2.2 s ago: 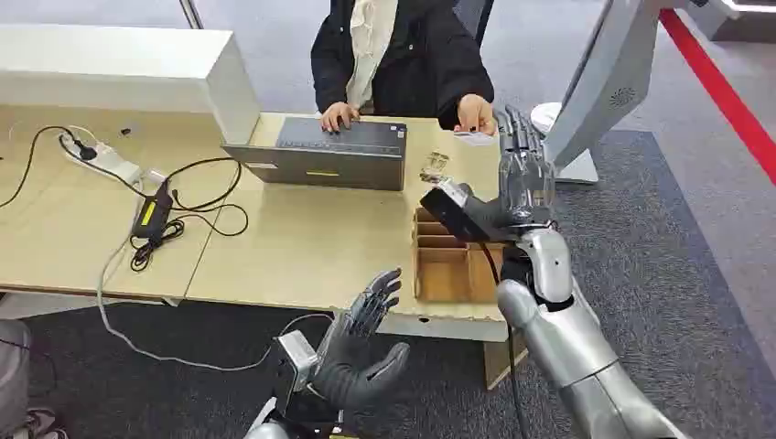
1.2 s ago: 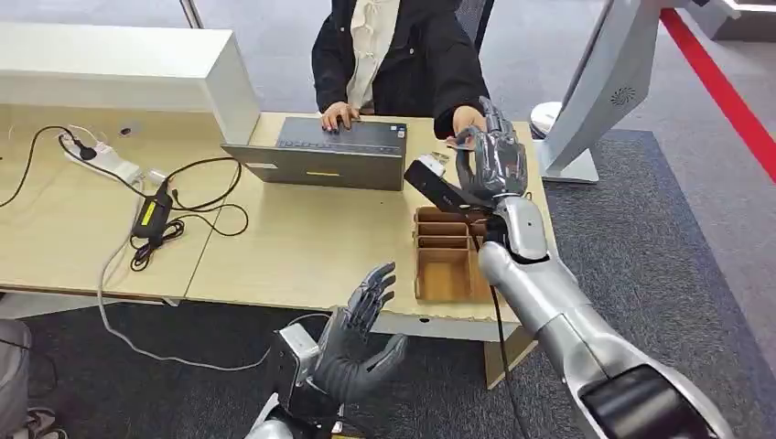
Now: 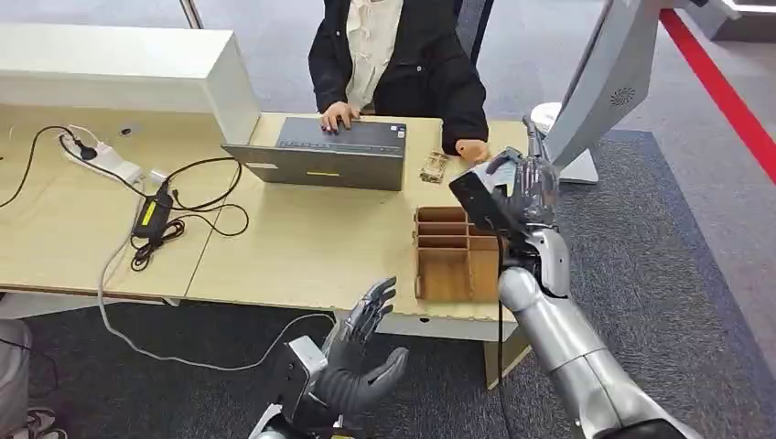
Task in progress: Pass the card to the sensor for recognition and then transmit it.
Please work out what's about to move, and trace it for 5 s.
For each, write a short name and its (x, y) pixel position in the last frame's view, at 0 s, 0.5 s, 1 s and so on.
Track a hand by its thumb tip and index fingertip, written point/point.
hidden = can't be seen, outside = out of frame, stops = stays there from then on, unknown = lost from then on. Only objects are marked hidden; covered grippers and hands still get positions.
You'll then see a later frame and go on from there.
white card: (495, 173) (561, 180) (585, 194) (575, 221) (568, 235) (553, 251) (540, 261) (537, 262) (550, 231) (551, 202) (522, 178)
right robot hand: (491, 179)/(489, 167) (555, 186)/(552, 174) (582, 200)/(578, 187) (570, 225)/(565, 213) (565, 238)/(559, 228) (550, 255)/(545, 245) (538, 265)/(534, 255) (535, 266)/(531, 256) (546, 235)/(541, 225) (547, 208)/(541, 196) (519, 185)/(513, 173)
human hand on the right: (468, 158)/(479, 161) (472, 164)/(483, 172) (472, 164)/(483, 172) (471, 164)/(482, 172) (470, 164)/(481, 172) (470, 164)/(481, 172) (470, 164)/(481, 172) (470, 163)/(481, 172) (475, 162)/(486, 173) (485, 153)/(500, 172) (487, 137)/(504, 163)

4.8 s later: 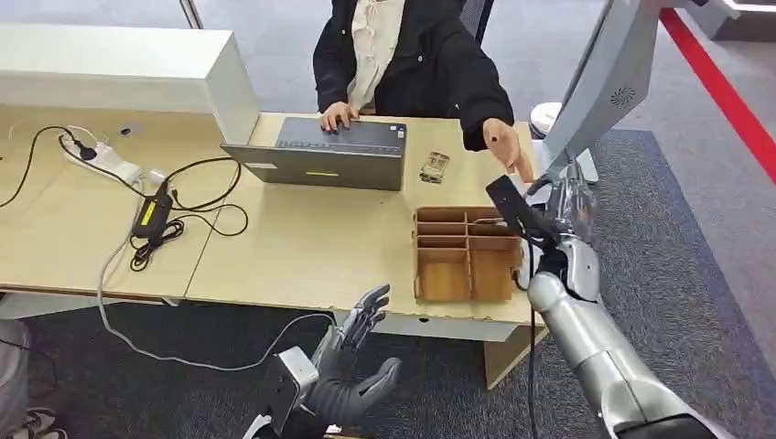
white card: (540, 194) (495, 153) (483, 146) (456, 137) (436, 156) (432, 166) (433, 165) (433, 167) (434, 163) stops
left robot hand: (398, 360)/(388, 286) (401, 358)/(396, 281) (399, 353)/(394, 277) (398, 350)/(393, 276) (399, 352)/(392, 279) (395, 350)/(387, 279) (394, 348)/(384, 279) (392, 348)/(381, 278) (386, 347)/(373, 278) (383, 347)/(370, 278) (380, 344)/(366, 276)
right robot hand: (536, 201)/(530, 189) (493, 161)/(487, 149) (478, 172)/(492, 132) (471, 178)/(499, 119) (472, 188)/(497, 123) (466, 213)/(480, 147) (456, 223)/(487, 150) (462, 219)/(483, 153) (453, 229)/(473, 161) (457, 234)/(468, 169) (467, 233)/(480, 170)
human hand on the left: (358, 116)/(348, 126) (359, 118)/(349, 126) (359, 118)/(349, 126) (358, 117)/(348, 126) (359, 116)/(349, 126) (351, 105)/(340, 114) (343, 110)/(335, 114) outside outside outside outside
human hand on the right: (497, 141)/(514, 171) (472, 131)/(490, 150) (473, 131)/(489, 142) (456, 121)/(460, 131) (434, 143)/(444, 149) (429, 154)/(442, 160) (429, 153)/(444, 160) (429, 155)/(440, 163) (428, 155)/(443, 159) (418, 155)/(441, 161) (421, 155)/(444, 166)

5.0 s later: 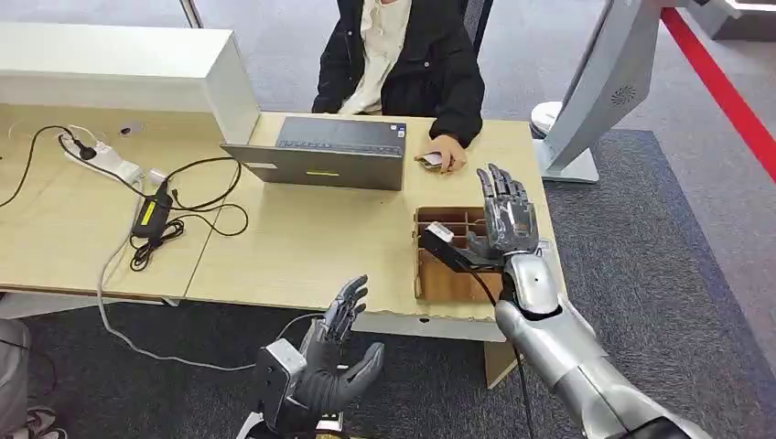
white card: (430, 158) (433, 155) (434, 152) (436, 149) (436, 149) (436, 149) (436, 152) (436, 155) (436, 159) (445, 147) (444, 151)
beige patterned card: (429, 161) (432, 159) (434, 154) (436, 152) (436, 152) (436, 152) (436, 154) (435, 158) (434, 161) (445, 149) (444, 153)
left robot hand: (380, 344)/(366, 276) (375, 344)/(360, 276) (373, 344)/(359, 276) (375, 347)/(361, 278) (377, 352)/(366, 282) (380, 357)/(370, 285) stops
right robot hand: (467, 233)/(480, 170) (474, 235)/(489, 170) (478, 239)/(490, 175) (481, 241)/(492, 177) (484, 232)/(494, 171) (487, 224)/(496, 165) (484, 226)/(490, 170) (480, 231)/(482, 177) (475, 236)/(474, 184) (469, 234)/(468, 179) (470, 231)/(468, 176)
human hand on the left: outside outside (337, 112)/(330, 114) (337, 110)/(330, 114) (339, 110)/(331, 114) (340, 110)/(333, 114) (334, 110)/(324, 115) (327, 110)/(312, 116) (319, 109)/(299, 118) (324, 115)/(302, 125) (324, 115)/(302, 125)
human hand on the right: (421, 155)/(444, 166) (421, 155)/(444, 163) (422, 153)/(441, 160) (424, 149)/(441, 160) (424, 149)/(441, 161) (423, 149)/(441, 161) (426, 150)/(443, 162) (429, 151)/(444, 163) (432, 152)/(446, 164) (434, 140)/(452, 151) (433, 145)/(449, 152)

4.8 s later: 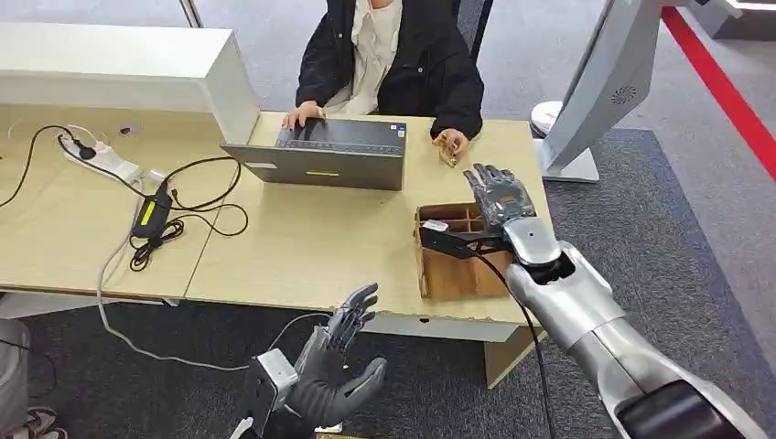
white card: (446, 149) (441, 153) (440, 161) (439, 167) (438, 166) (438, 166) (438, 166) (438, 166) (438, 166) hidden hidden
beige patterned card: (446, 152) (441, 155) (440, 164) (439, 169) (438, 169) (438, 169) (438, 169) (438, 169) (438, 169) hidden hidden
brown patterned card: hidden hidden hidden (492, 218) (492, 218) (492, 218) hidden hidden hidden hidden (490, 137)
left robot hand: (383, 360)/(376, 285) (383, 361)/(376, 286) (382, 362)/(374, 288) (382, 362)/(373, 289) (384, 363)/(375, 290) (381, 362)/(375, 289) (360, 349)/(374, 288) (351, 343)/(374, 288) (354, 344)/(377, 288) (370, 352)/(382, 288) (386, 361)/(387, 288)
right robot hand: (468, 230)/(467, 173) (473, 233)/(470, 181) (482, 228)/(488, 177) (487, 226)/(498, 175) (484, 226)/(494, 175) (481, 225)/(485, 176) (484, 220)/(484, 193) (485, 219)/(483, 200) (486, 208)/(483, 190) (488, 181)/(485, 161) (490, 155)/(487, 133)
human hand on the right: (435, 142)/(452, 150) (429, 150)/(444, 155) (431, 155)/(442, 163) (431, 159)/(440, 167) (429, 159)/(441, 165) (429, 159)/(442, 165) (429, 159)/(443, 165) (429, 159)/(443, 165) (435, 155)/(446, 164) (449, 144)/(455, 162) (462, 134)/(464, 161)

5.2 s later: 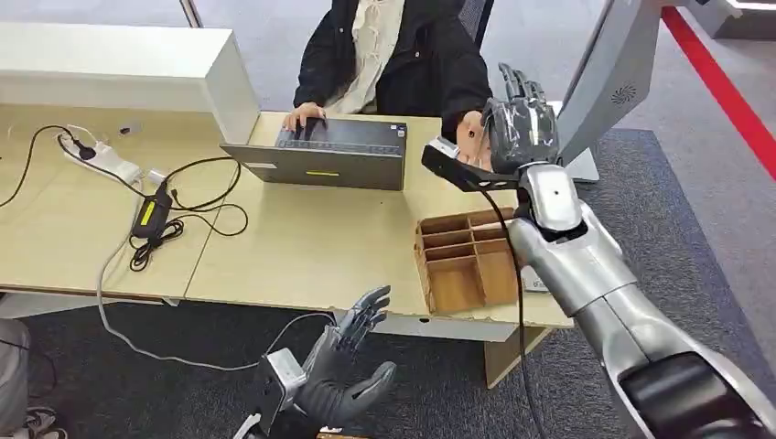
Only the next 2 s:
left robot hand: (393, 364)/(389, 287) (395, 356)/(391, 280) (398, 352)/(393, 278) (393, 346)/(394, 279) (366, 327)/(384, 279)
right robot hand: (491, 144)/(487, 121) (495, 148)/(493, 126) (498, 153)/(498, 132) (486, 161)/(502, 95) (467, 152)/(489, 61)
human hand on the right: (468, 130)/(468, 160) (475, 136)/(471, 158) (487, 144)/(480, 161) (492, 136)/(478, 154) outside

